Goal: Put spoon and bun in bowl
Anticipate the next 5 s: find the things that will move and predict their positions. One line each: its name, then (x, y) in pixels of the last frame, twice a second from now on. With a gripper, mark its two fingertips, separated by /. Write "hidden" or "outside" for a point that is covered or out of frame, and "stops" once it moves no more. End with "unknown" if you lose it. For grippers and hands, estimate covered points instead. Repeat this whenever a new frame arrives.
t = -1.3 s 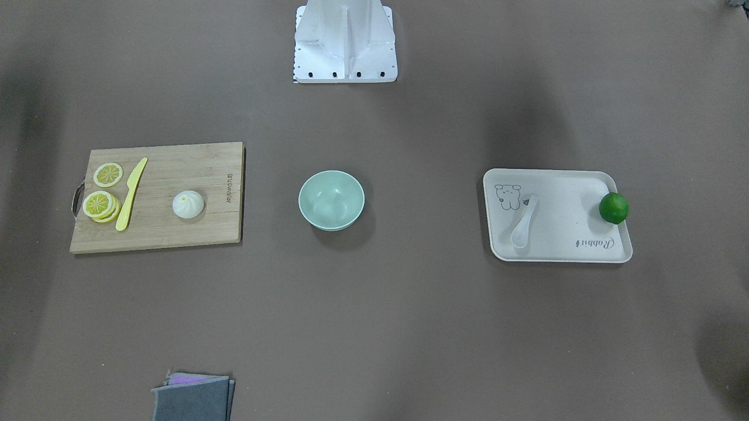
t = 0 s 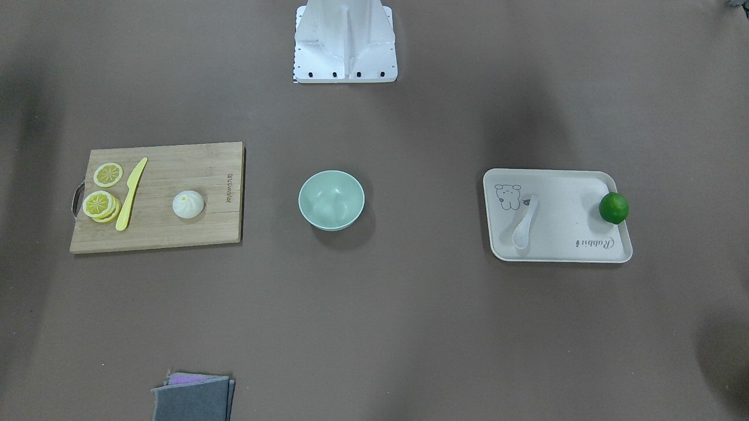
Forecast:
robot's left gripper: outside outside outside (747, 187)/(698, 167) (612, 213)/(570, 190) (533, 221)/(496, 201) (539, 224)/(503, 207) (548, 223)/(514, 208) (548, 222)/(518, 209) stops

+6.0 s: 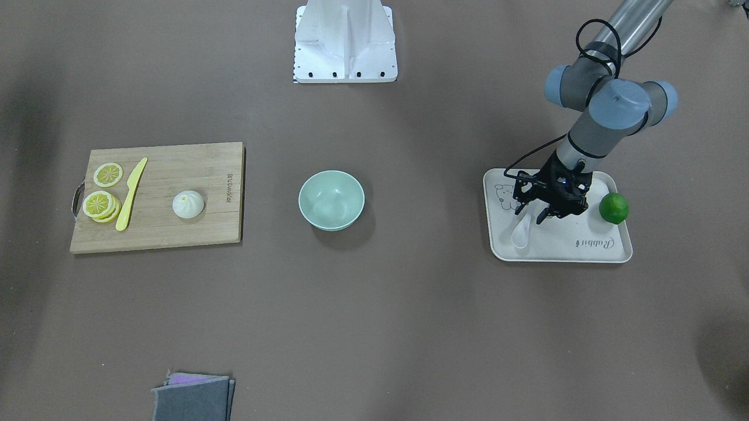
white ceramic spoon: (524, 223) (511, 221) (497, 218) (480, 214) (438, 209) (409, 200) (381, 190) (356, 183) (348, 186) (340, 189) (335, 192)
white round bun: (187, 205) (187, 205) (187, 205) (187, 205) (187, 205) (187, 205) (187, 205) (189, 205) (198, 206) (208, 207) (229, 206)
robot's left gripper: (535, 220)/(517, 213) (531, 217)/(525, 215) (513, 204)/(507, 201) (469, 203)/(462, 200) (421, 196)/(414, 193) (376, 182)/(369, 178) (367, 178)/(360, 174) (357, 174)/(350, 171) (344, 178)/(337, 175) (341, 182)/(333, 178) (382, 204)/(343, 185)
robot's right gripper: outside outside outside (25, 180)/outside (172, 186)/(127, 193) (217, 190)/(175, 196) (211, 201)/(171, 205) (201, 207)/(179, 209) (202, 211)/(191, 213) (211, 212)/(205, 213) (227, 207)/(221, 208)

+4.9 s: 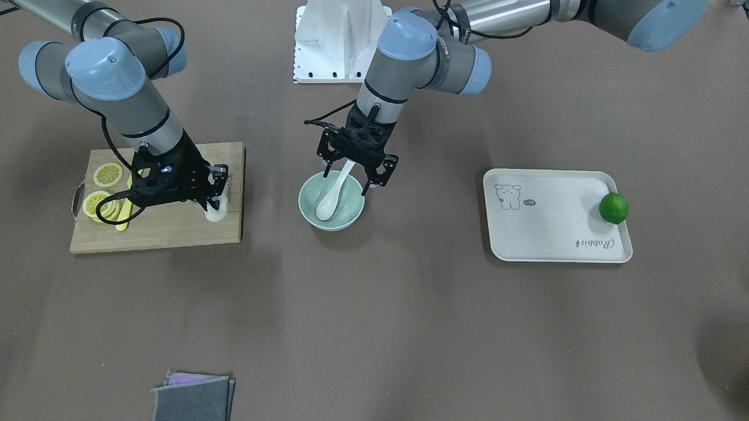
white round bun: (215, 208) (261, 200) (290, 203) (316, 209) (342, 214) stops
robot's left gripper: (362, 194)/(331, 179) (477, 238)/(432, 222) (617, 264)/(565, 255) (652, 262)/(600, 256) (659, 258)/(610, 250) (704, 252)/(656, 247) outside/(719, 215) outside outside outside outside
robot's right gripper: (219, 209)/(213, 210) (263, 201)/(256, 202) (320, 204)/(314, 205) (349, 196)/(321, 200) (346, 193)/(300, 202) (195, 227)/(143, 241) (30, 250)/outside outside outside outside outside

